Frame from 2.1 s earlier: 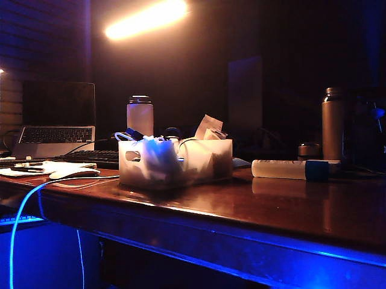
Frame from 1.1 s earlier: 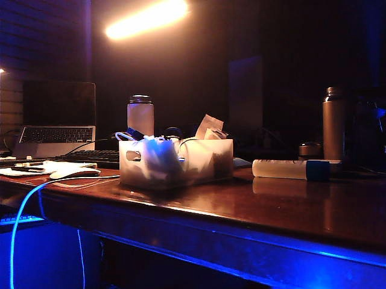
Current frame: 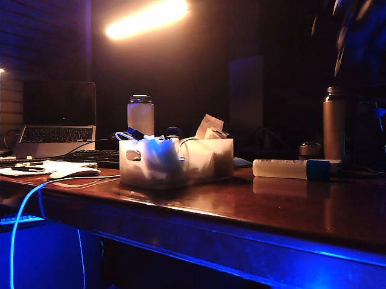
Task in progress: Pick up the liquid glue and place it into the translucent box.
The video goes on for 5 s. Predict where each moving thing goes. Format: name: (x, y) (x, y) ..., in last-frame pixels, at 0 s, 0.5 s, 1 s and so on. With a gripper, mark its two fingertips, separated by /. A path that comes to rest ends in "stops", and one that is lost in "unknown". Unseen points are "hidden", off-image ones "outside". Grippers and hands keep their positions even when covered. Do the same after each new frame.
liquid glue bottle with blue cap: (290, 170) (290, 170) (289, 170) (287, 170) (280, 171) (282, 171) (283, 170) (284, 170) (287, 170) (287, 165) (287, 156)
robot's right gripper: (337, 75)/(338, 75) (288, 134)/(316, 138) (293, 165)/(316, 152) (288, 176)/(314, 166) (272, 167)/(301, 170) (261, 150)/(288, 149) (259, 164)/(285, 163) (263, 176)/(289, 175) (271, 176)/(286, 175) (272, 168)/(284, 167) (272, 164)/(284, 163)

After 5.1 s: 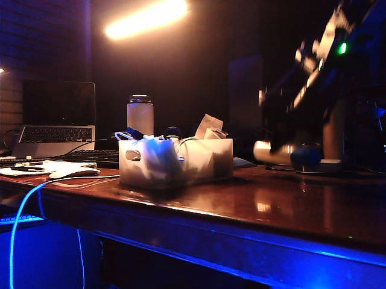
liquid glue bottle with blue cap: (287, 155) (266, 99) (218, 97) (189, 113) (190, 132) (195, 149) stops
robot's right gripper: (272, 156)/(284, 155) (257, 98)/(269, 99) (193, 69)/(206, 77) (182, 104)/(194, 114) (178, 106)/(199, 124) (202, 89)/(202, 89) (250, 26)/(251, 26) outside outside outside outside

